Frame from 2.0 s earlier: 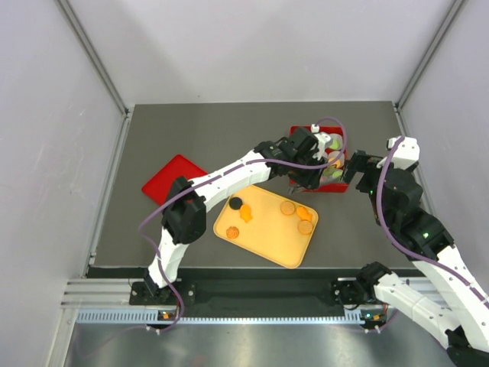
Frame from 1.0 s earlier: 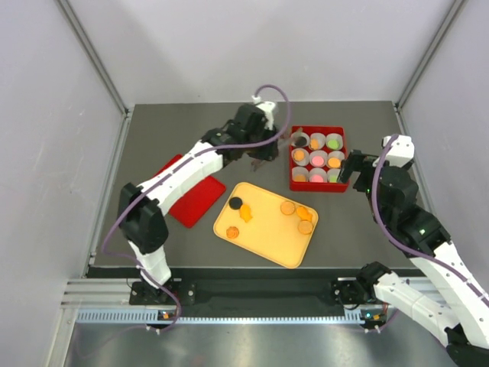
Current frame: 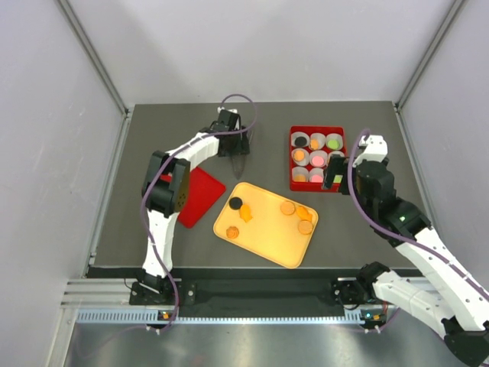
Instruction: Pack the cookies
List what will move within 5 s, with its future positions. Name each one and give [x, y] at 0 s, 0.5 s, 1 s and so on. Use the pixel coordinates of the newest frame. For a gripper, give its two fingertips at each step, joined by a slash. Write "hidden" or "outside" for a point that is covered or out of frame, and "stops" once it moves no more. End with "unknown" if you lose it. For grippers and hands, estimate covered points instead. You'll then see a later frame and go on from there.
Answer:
red lid: [184, 191] [184, 191] [184, 191] [184, 191] [184, 191] [185, 190] [185, 186] [198, 177] [219, 175] [234, 174] [255, 168]
robot's left gripper: [230, 155]/[247, 153] [228, 151]/[247, 149] [220, 136]/[239, 132] [189, 159]/[207, 151] [157, 212]/[168, 202] [166, 213]/[169, 210] [163, 204]/[163, 204] [168, 191]/[168, 191] [188, 189]/[188, 189] [204, 186]/[204, 186] [202, 160]/[221, 159]
robot's right gripper: [326, 169]/[358, 171] [324, 170]/[355, 171] [316, 172]/[347, 172] [286, 179]/[313, 174] [279, 177]/[306, 172] [279, 177]/[305, 172] [279, 178]/[305, 173] [264, 175]/[288, 169] [240, 166]/[261, 161] [240, 158]/[253, 157] [258, 151]/[260, 152]

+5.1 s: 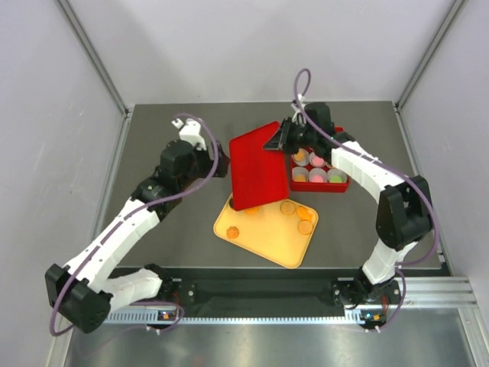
red lid: [258, 167] [267, 148] [270, 142] [270, 148] [270, 152] [269, 149] [267, 144] [253, 135] [254, 138] [261, 146] [263, 147]
robot's left gripper: [208, 158]/[229, 159] [250, 182]/[270, 201] [258, 175]/[273, 191] [271, 167]/[281, 179] [280, 163]/[285, 169] [283, 164]/[284, 166] [274, 152]/[276, 153] [253, 135]/[256, 136] [249, 128]/[251, 128] stops
robot's right gripper: [264, 147]/[266, 147] [279, 122]/[280, 124] [282, 121]/[283, 123] [281, 128]/[283, 129] [282, 135]/[283, 136] [280, 131]/[285, 135] [284, 118]/[303, 128] [323, 111]/[347, 119] [336, 142]/[356, 146] [342, 153]/[357, 156] [342, 153]/[352, 155]

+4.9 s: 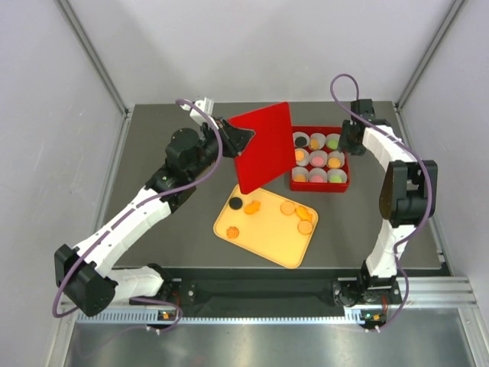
green round cookie: [335, 180] [335, 180] [329, 176] [319, 178] [303, 181] [288, 183] stops
red lid: [263, 147] [264, 148] [263, 147] [267, 144] [271, 142] [275, 141] [279, 141] [297, 145] [298, 140] [300, 145] [301, 149]
red cookie box: [319, 159] [319, 159] [318, 153] [318, 154] [309, 156] [298, 159] stops
robot's left gripper: [251, 131]/[253, 131] [250, 131]/[252, 131] [248, 130]/[249, 130] [248, 128]/[249, 127] [253, 129]/[253, 128] [254, 127]/[254, 126] [258, 129]/[259, 128] [276, 135]/[276, 134] [278, 132]/[279, 130] [279, 135]/[280, 134] [280, 139]/[280, 138]
robot's right gripper: [342, 151]/[352, 153] [343, 155]/[350, 157] [346, 156]/[347, 156] [344, 162]/[344, 163] [319, 171]/[320, 173] [315, 163]/[320, 175] [338, 145]/[354, 160] [322, 136]/[344, 144] [315, 126]/[337, 131] [315, 130]/[336, 135] [316, 134]/[336, 140]

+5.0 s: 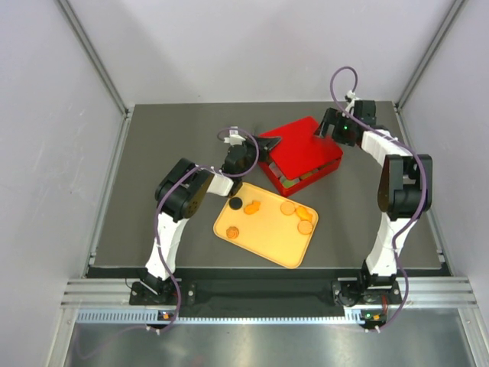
robot's left gripper: [280, 139]/[280, 138] [280, 142]/[281, 138] [274, 145]/[275, 140] [266, 146]/[268, 140] [258, 148]/[260, 142] [253, 150]/[254, 144] [251, 165]/[259, 154] [259, 165]/[269, 155] [262, 164]/[270, 156] [264, 160]/[269, 155] [268, 150]/[274, 146]
robot's right gripper: [315, 134]/[335, 140] [317, 136]/[337, 142] [317, 136]/[336, 142] [316, 139]/[335, 145] [315, 139]/[334, 145] [310, 142]/[329, 147] [309, 142]/[329, 147] [308, 142]/[328, 147] [307, 145]/[327, 148] [308, 145]/[329, 148] [313, 149]/[335, 154]

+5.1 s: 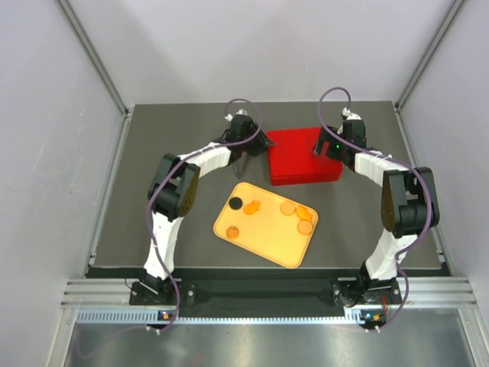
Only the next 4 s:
robot's left gripper: [269, 149]/[274, 145] [267, 149]/[278, 143] [260, 153]/[274, 146] [255, 173]/[267, 166] [263, 171]/[268, 168] [265, 170]/[270, 167] [266, 170]/[271, 167] [267, 164]/[279, 160] [256, 148]/[270, 145]
robot's right gripper: [313, 150]/[335, 155] [312, 152]/[335, 158] [309, 153]/[331, 160] [308, 154]/[330, 160] [308, 154]/[330, 161] [311, 154]/[331, 160] [314, 154]/[333, 160] [319, 151]/[341, 159] [329, 142]/[352, 151]

